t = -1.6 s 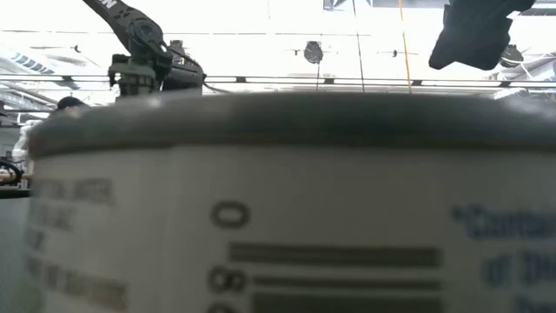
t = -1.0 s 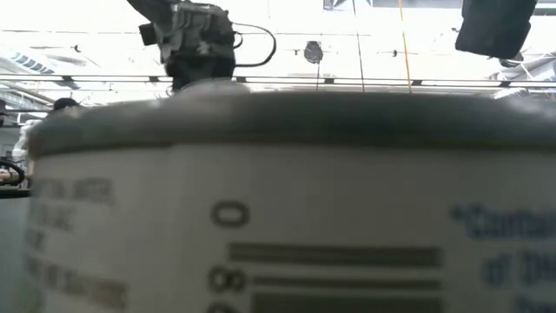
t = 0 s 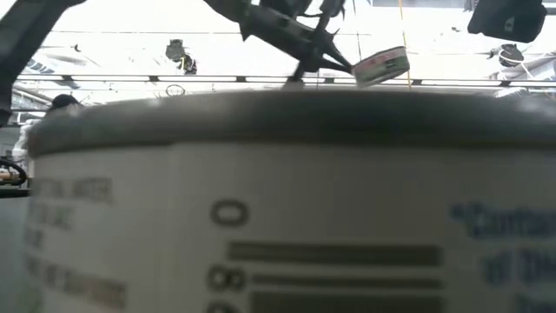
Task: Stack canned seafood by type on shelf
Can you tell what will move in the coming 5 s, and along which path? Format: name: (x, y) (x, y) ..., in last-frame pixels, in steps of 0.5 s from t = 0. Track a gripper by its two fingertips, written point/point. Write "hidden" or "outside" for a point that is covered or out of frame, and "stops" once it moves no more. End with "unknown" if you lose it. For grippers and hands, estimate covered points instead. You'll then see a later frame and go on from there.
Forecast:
robot's left gripper: (353, 70)/(353, 70) (380, 86)/(380, 86) (360, 108)/(360, 108) (353, 126)/(353, 126) (348, 135)/(348, 135) (349, 139)/(349, 139) (352, 143)/(352, 143) (351, 144)/(351, 144) (352, 145)/(353, 145) (352, 146)/(354, 143) (353, 113)/(355, 111)
robot's right gripper: (473, 33)/(473, 33) (476, 33)/(476, 33) (481, 34)/(481, 34) (479, 34)/(479, 34) (466, 37)/(466, 37) (460, 41)/(460, 41) (443, 51)/(443, 51) stops

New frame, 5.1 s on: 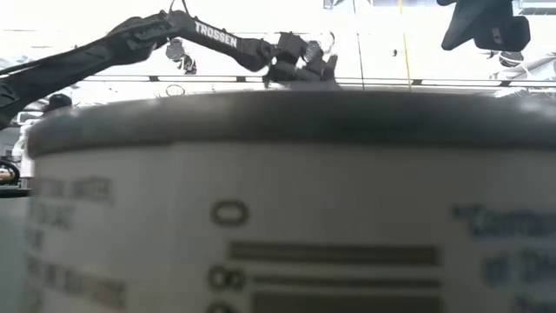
robot's left gripper: (351, 101)/(353, 98) (334, 13)/(334, 13) outside outside outside outside outside outside outside (110, 78)/(110, 78) (284, 72)/(284, 72)
robot's right gripper: (446, 50)/(446, 50) (439, 21)/(439, 21) outside outside outside outside outside outside outside (504, 11)/(504, 11) (462, 52)/(462, 52)

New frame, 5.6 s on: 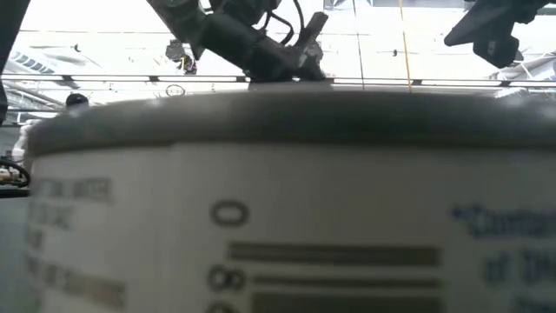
robot's left gripper: (341, 107)/(341, 107) (397, 116)/(397, 116) (408, 110)/(411, 107) (414, 87)/(432, 82) (371, 108)/(386, 108) (252, 67)/(260, 68) (201, 87)/(210, 78) (210, 88)/(220, 78) stops
robot's right gripper: (446, 44)/(446, 44) (462, 36)/(462, 36) (487, 86)/(487, 86) (488, 84)/(488, 84) (466, 72)/(466, 72) (433, 100)/(428, 104) (408, 121)/(396, 125) (397, 141)/(380, 142) (404, 163)/(387, 162) (398, 167)/(386, 166) (393, 136)/(388, 137)

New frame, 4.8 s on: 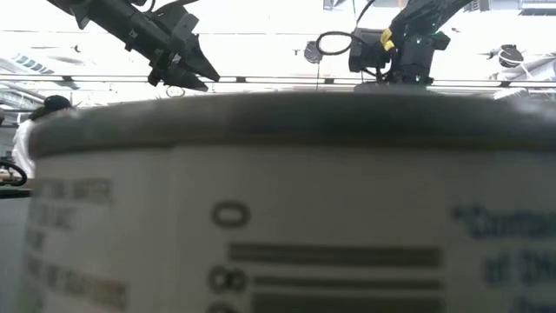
robot's left gripper: (209, 90)/(220, 80) (210, 90)/(220, 80) (209, 90)/(220, 81) (207, 91)/(219, 82) (207, 91)/(219, 83) (207, 91)/(219, 83) (207, 91)/(219, 83) (207, 91)/(219, 83) (207, 91)/(219, 83) (211, 88)/(222, 78) (254, 59)/(263, 47)
robot's right gripper: (395, 163)/(389, 163) (391, 85)/(388, 86) (369, 107)/(368, 102) (369, 127)/(368, 121) (371, 132)/(369, 126) (372, 135)/(369, 126) (371, 131)/(368, 122) (374, 131)/(371, 122) (374, 133)/(373, 127) (379, 108)/(380, 107) (384, 89)/(387, 96)

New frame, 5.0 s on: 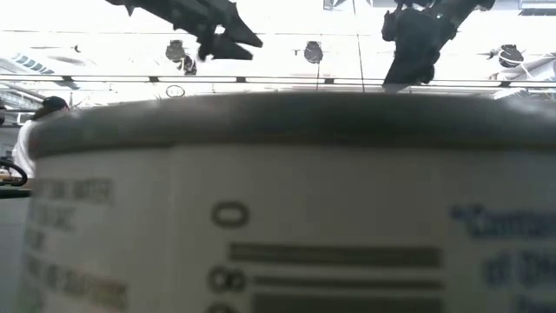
robot's left gripper: (254, 59)/(263, 47) (283, 70)/(291, 67) (274, 80)/(282, 79) (241, 91)/(247, 86) (231, 94)/(237, 89) (233, 91)/(239, 85) (232, 91)/(239, 86) (230, 92)/(237, 88) (230, 91)/(238, 87) (250, 63)/(259, 47) (313, 79)/(327, 63)
robot's right gripper: (384, 89)/(387, 96) (372, 119)/(367, 113) (370, 141)/(358, 122) (368, 137)/(359, 115) (368, 142)/(354, 121) (362, 151)/(346, 128) (365, 165)/(345, 142) (365, 162)/(348, 139) (364, 152)/(348, 128) (388, 120)/(385, 101) (408, 100)/(414, 93)

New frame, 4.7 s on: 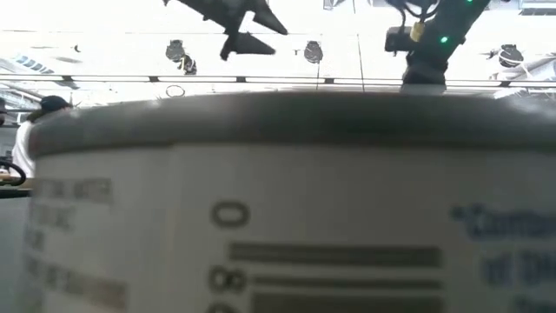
dark can with gold lid: hidden hidden hidden hidden hidden hidden (328, 74) (288, 60) (248, 47) hidden hidden
robot's left gripper: (276, 54)/(288, 35) (320, 106)/(335, 91) (319, 118)/(335, 106) (320, 128)/(336, 117) (316, 132)/(331, 124) (318, 131)/(330, 124) (321, 100)/(332, 91) (286, 45)/(294, 28) (224, 58)/(231, 39) (230, 129)/(236, 109) (254, 149)/(256, 129)
robot's right gripper: (398, 111)/(401, 96) (417, 93)/(423, 89) (425, 85)/(431, 83) stops

